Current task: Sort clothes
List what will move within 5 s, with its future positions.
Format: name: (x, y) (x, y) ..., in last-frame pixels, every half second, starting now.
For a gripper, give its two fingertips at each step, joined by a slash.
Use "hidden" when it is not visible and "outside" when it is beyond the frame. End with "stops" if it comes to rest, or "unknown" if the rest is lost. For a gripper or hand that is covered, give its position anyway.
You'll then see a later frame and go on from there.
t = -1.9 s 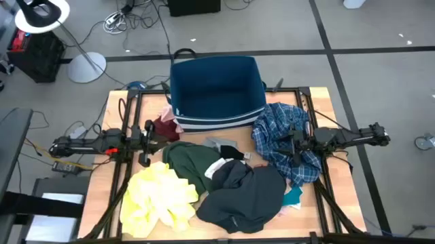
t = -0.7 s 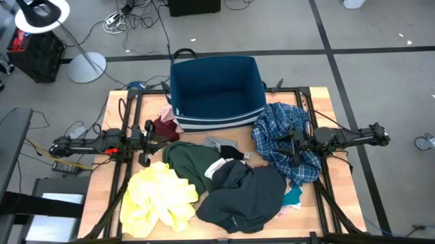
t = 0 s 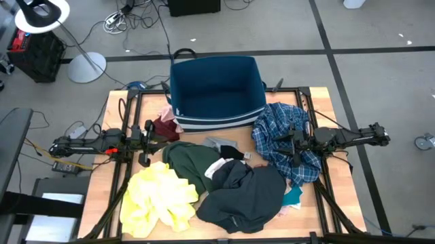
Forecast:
dark green garment: (191, 165) (191, 165) (191, 165) (191, 165) (191, 165) (191, 165) (191, 165) (191, 165) (193, 163) (195, 143) (197, 108)
robot's left gripper: (169, 140)/(168, 144) (169, 140)/(168, 144) (167, 134)/(166, 139) (171, 137)/(172, 141) (173, 143)/(174, 148) (175, 149)/(176, 153) (179, 156)/(180, 162) (180, 160)/(181, 165) (182, 154)/(182, 154) (181, 128)/(181, 128) (191, 84)/(191, 84)

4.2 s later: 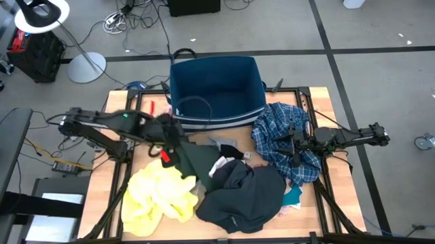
dark green garment: (194, 161) (196, 127) (199, 92) (203, 69) (214, 91) (212, 102) stops
robot's left gripper: (181, 142)/(182, 142) (185, 113)/(185, 113) (183, 43)/(183, 43) (192, 12)/(192, 12) (207, 64)/(207, 64) (207, 92)/(210, 97) (209, 94)/(212, 102) (192, 123)/(194, 130) (184, 139)/(185, 146) stops
robot's right gripper: (273, 149)/(272, 140) (273, 149)/(272, 140) (273, 149)/(272, 140) (273, 149)/(272, 140) (273, 149)/(272, 140) (273, 148)/(272, 140) (273, 148)/(272, 139) (273, 148)/(272, 139) (273, 146)/(273, 137) (276, 141)/(276, 133) (284, 134)/(288, 128)

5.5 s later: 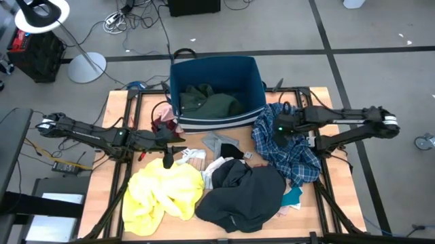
blue plaid shirt: (285, 142) (285, 143) (286, 139) (284, 121) (262, 94) (251, 98) (252, 110) stops
robot's right gripper: (282, 133)/(287, 128) (274, 144)/(279, 140) (287, 126)/(288, 126) (296, 88)/(296, 88) (258, 42)/(259, 42) (223, 69)/(223, 68) (222, 97)/(224, 93) (216, 113)/(220, 107) (220, 98)/(224, 91) (255, 86)/(260, 77) (289, 103)/(296, 96)

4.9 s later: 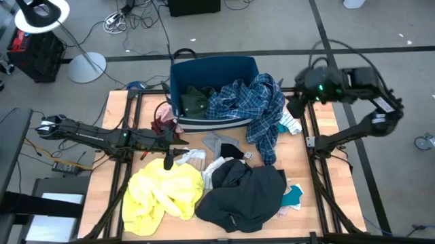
blue plaid shirt: (251, 110) (251, 110) (251, 110) (252, 111) (252, 109) (251, 103) (239, 99) (228, 98) (224, 95) stops
robot's right gripper: (285, 97)/(292, 90) (285, 122)/(291, 117) (274, 130)/(281, 124) (265, 139)/(272, 132) (264, 135)/(264, 134) (263, 106)/(263, 106) (245, 80)/(245, 80) (199, 77)/(199, 77) (206, 99)/(207, 96) (206, 102)/(211, 97) (225, 86)/(229, 78)

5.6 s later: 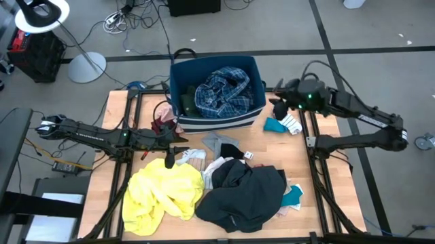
white striped sock: (287, 121) (287, 121) (287, 121) (287, 121) (284, 120) (280, 120) (277, 119) (275, 118) stops
teal sock: (275, 125) (275, 125) (275, 125) (275, 125) (272, 125) (270, 124) (267, 124) (265, 124) stops
robot's right gripper: (269, 100)/(275, 95) (281, 117)/(288, 115) (282, 125)/(289, 123) (284, 128)/(287, 127) (283, 126)/(283, 125) (280, 124)/(282, 123) (277, 121)/(279, 121) (274, 118)/(276, 118) stops

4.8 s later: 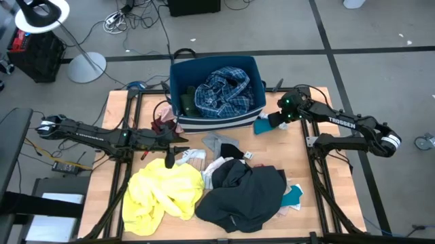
white striped sock: (273, 119) (274, 120) (274, 120) (274, 120) (274, 119) (275, 118) (276, 117) (278, 105) (273, 83) (234, 84) (223, 98)
robot's right gripper: (272, 119)/(274, 118) (271, 120)/(274, 119) (269, 124)/(271, 122) (272, 127)/(274, 125) (275, 122)/(275, 122) (280, 119)/(284, 117) (283, 124)/(286, 123) (290, 109)/(290, 109) (286, 79)/(286, 79) (235, 84)/(236, 83) (230, 87)/(235, 81)

